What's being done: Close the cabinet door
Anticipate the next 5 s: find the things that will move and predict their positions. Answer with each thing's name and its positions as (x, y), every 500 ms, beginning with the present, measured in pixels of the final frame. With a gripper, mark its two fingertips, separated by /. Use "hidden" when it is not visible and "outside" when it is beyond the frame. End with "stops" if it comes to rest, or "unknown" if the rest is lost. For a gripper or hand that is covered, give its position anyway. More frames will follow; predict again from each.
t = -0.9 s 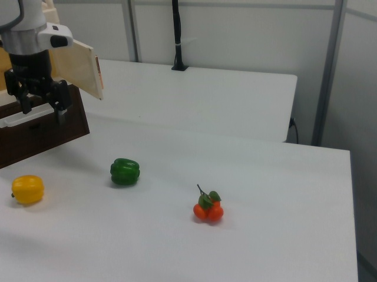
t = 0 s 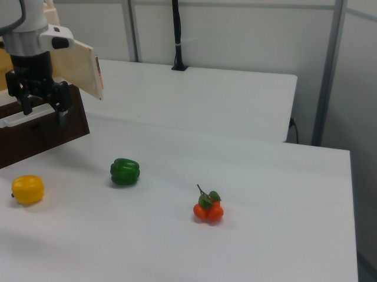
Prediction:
cream cabinet door: (75, 63) (75, 63) (75, 63) (75, 63) (75, 63) (75, 63) (75, 63) (70, 64) (63, 66) (47, 68) (36, 64)
gripper: (62, 123)/(31, 114) (62, 123)/(31, 114) (58, 115)/(46, 112) (70, 96)/(70, 96) (118, 68)/(118, 68) (140, 61)/(140, 61) (124, 63)/(124, 63) (110, 67)/(110, 67) (89, 80)/(89, 80) (55, 88)/(55, 87) (22, 87)/(21, 87)

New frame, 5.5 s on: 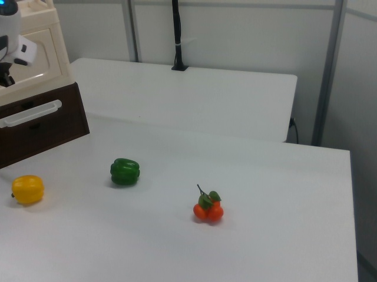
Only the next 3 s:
gripper: outside outside (3, 98)/(2, 97) (17, 115)/(2, 105) (22, 107)/(1, 95) (48, 99)/(19, 90) unknown

